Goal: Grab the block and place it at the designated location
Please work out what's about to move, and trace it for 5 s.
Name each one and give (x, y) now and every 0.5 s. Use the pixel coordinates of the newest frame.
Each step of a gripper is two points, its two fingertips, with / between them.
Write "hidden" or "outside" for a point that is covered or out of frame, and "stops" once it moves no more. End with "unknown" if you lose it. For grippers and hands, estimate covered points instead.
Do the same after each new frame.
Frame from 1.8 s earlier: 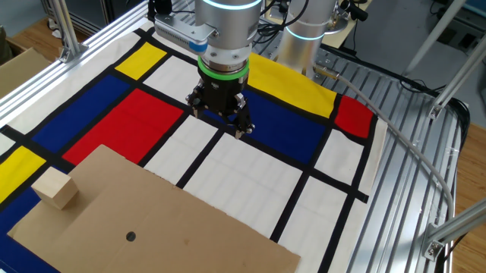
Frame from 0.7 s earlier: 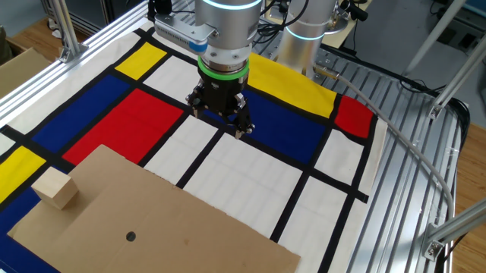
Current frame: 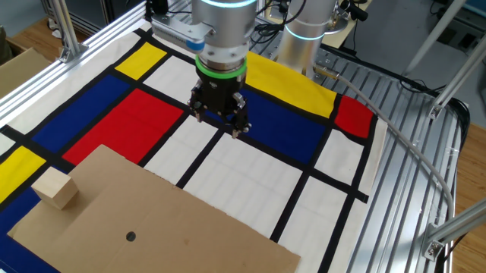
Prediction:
gripper: (236, 136)/(200, 119) (228, 133)/(209, 127) (218, 130)/(218, 130) (217, 131)/(217, 131) (203, 142)/(203, 142) (164, 162)/(164, 162) (116, 176)/(116, 176) (68, 184)/(68, 184) (50, 183)/(50, 183) (54, 178)/(54, 178) (51, 180)/(51, 180)

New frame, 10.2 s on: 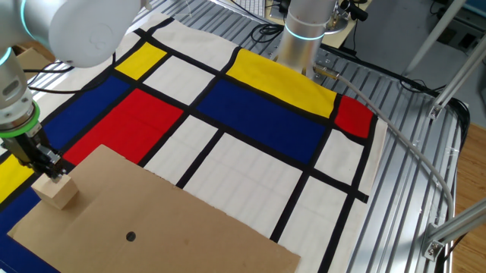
gripper: (54, 179)/(46, 175) (61, 182)/(40, 171) (67, 186)/(31, 167) (71, 189)/(35, 170) (72, 191)/(37, 173) (73, 194)/(39, 176) (75, 196)/(40, 179) (76, 196)/(41, 179) (75, 194)/(40, 178) (75, 194)/(40, 178) (72, 194)/(44, 181)

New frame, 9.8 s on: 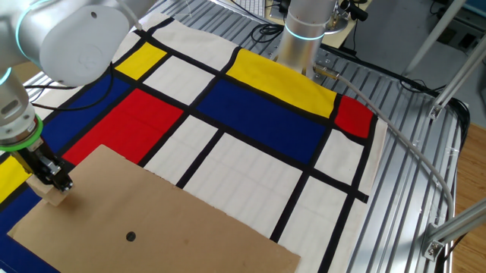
wooden block: (49, 185) (61, 201) (73, 217) (82, 221) (92, 221) (99, 221) (106, 221) stops
gripper: (69, 193)/(51, 181) (76, 208)/(57, 194) (88, 219)/(69, 205) (94, 229)/(75, 215) (104, 227)/(86, 212) (112, 228)/(94, 213) (120, 227)/(103, 211) stops

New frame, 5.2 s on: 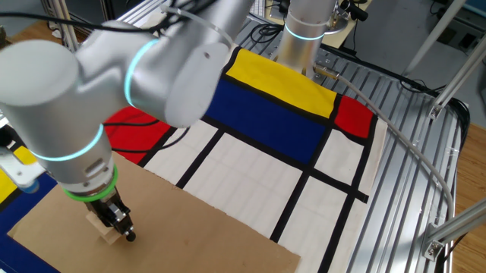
wooden block: (108, 224) (108, 224) (108, 224) (108, 224) (116, 232) (123, 237) (124, 239) stops
gripper: (125, 226)/(105, 212) (125, 229)/(105, 216) (132, 231)/(112, 217) (135, 237)/(115, 223) (137, 239)/(118, 225) (139, 241)/(121, 227) (140, 243)/(121, 228) (140, 244)/(121, 229) (140, 244)/(122, 229) (143, 246)/(118, 225) (142, 238)/(116, 217)

